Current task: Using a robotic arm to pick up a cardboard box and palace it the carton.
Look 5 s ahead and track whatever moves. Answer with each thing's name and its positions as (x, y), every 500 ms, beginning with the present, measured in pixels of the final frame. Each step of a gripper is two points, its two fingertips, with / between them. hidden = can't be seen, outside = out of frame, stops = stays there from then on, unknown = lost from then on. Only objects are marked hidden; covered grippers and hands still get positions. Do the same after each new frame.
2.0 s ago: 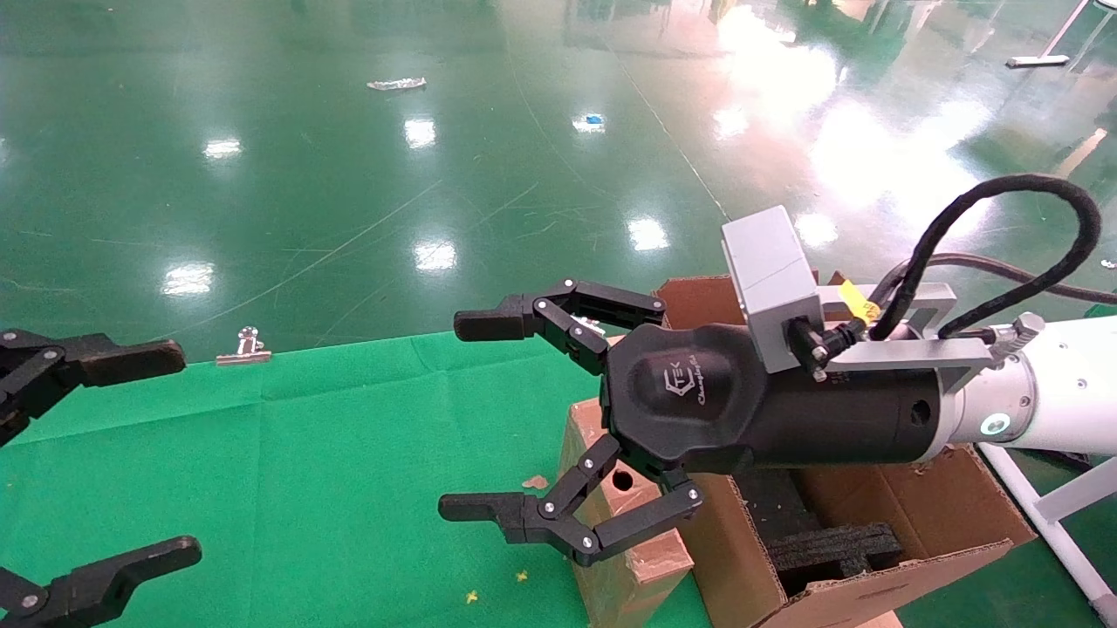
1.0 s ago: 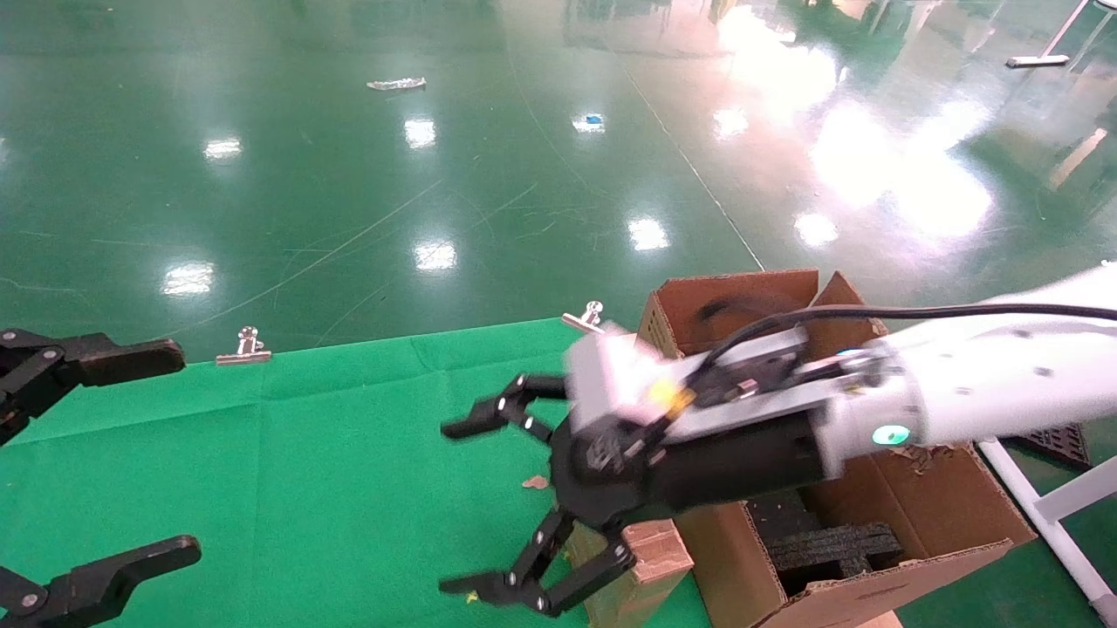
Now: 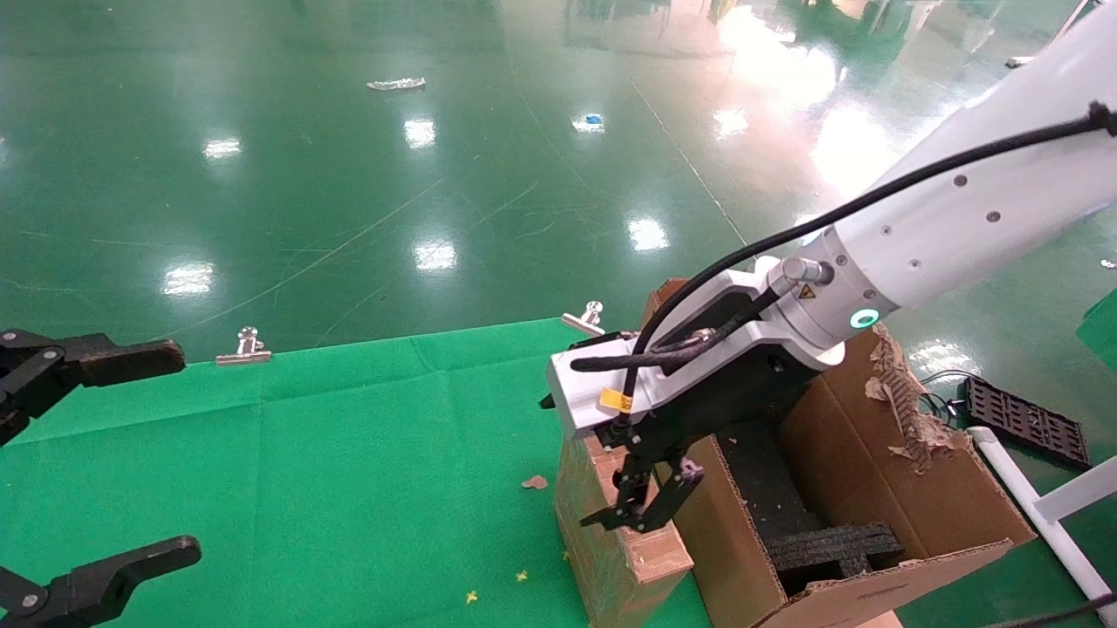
small brown cardboard box: (616, 516) (616, 516) (616, 516) (616, 516) (616, 516) (622, 513) (610, 495) (677, 454) (798, 400) (871, 384) (868, 418)
robot's left gripper: outside/(40, 441) outside/(40, 441) outside/(40, 441) outside/(40, 441) outside/(40, 441) outside/(46, 444) (77, 593)/(70, 462) (95, 546)/(91, 492) (97, 523)/(96, 512) (97, 529)/(96, 506) (90, 563)/(85, 480)
robot's right gripper: (582, 532)/(549, 441) (636, 518)/(602, 434) (641, 508)/(632, 424) (610, 518)/(648, 456) (598, 529)/(643, 475) (608, 534)/(648, 485) (610, 517)/(635, 486) (619, 305)/(631, 295) (811, 268)/(823, 263) (869, 379)/(881, 375) (875, 408)/(888, 405)

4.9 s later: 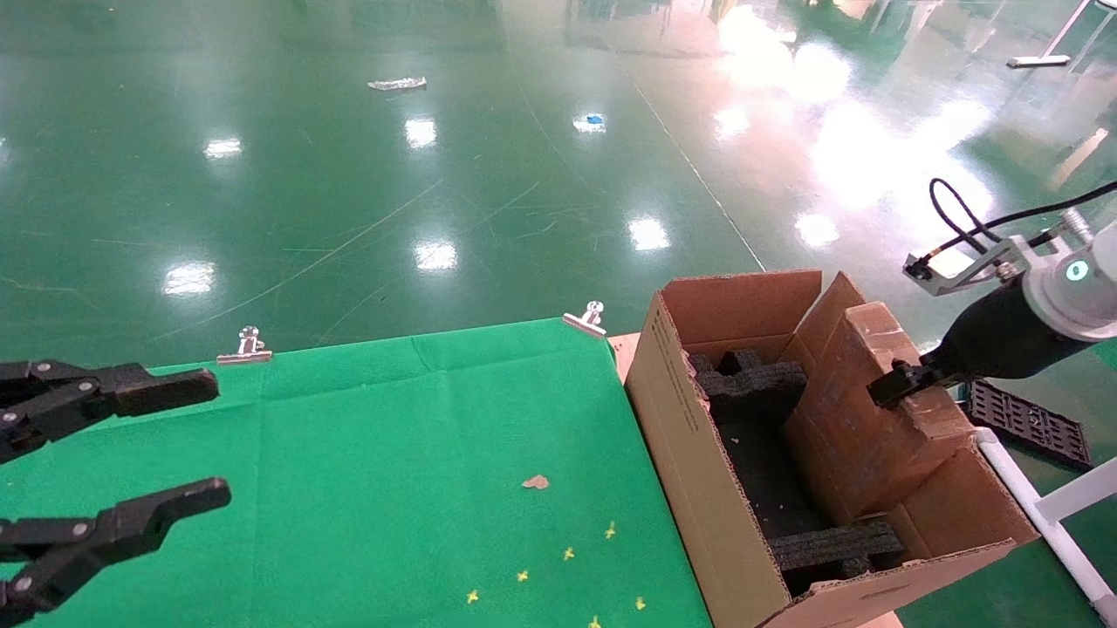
small brown cardboard box: (871, 415) (856, 431) (841, 447) (841, 449) (809, 469) (801, 475) stops
robot's left gripper: (93, 555)/(88, 485) (71, 604)/(64, 456) outside/(43, 443) stops
robot's right gripper: (877, 403)/(889, 400) (854, 437)/(866, 434) (843, 458)/(853, 455) (844, 459)/(859, 455) (837, 453)/(868, 443) (825, 332)/(873, 315) (820, 234)/(874, 207) (710, 271)/(750, 236) (589, 333)/(618, 282) (506, 400)/(525, 321) (467, 481)/(476, 356)

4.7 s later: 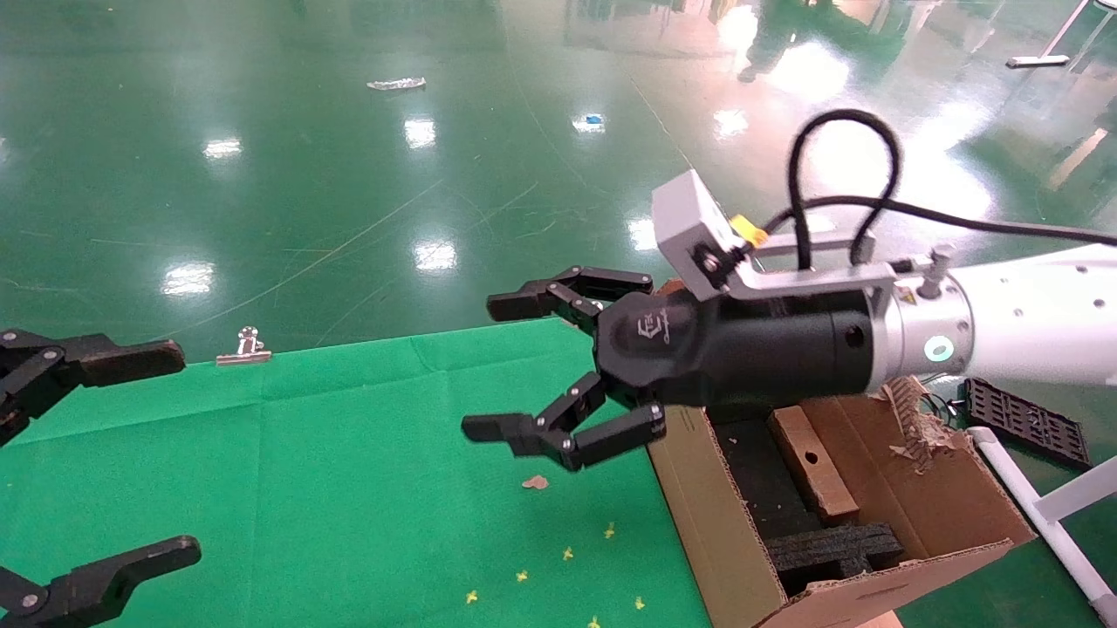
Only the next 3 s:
robot's right gripper: (484, 430)/(499, 336) (466, 509)/(471, 367) stops

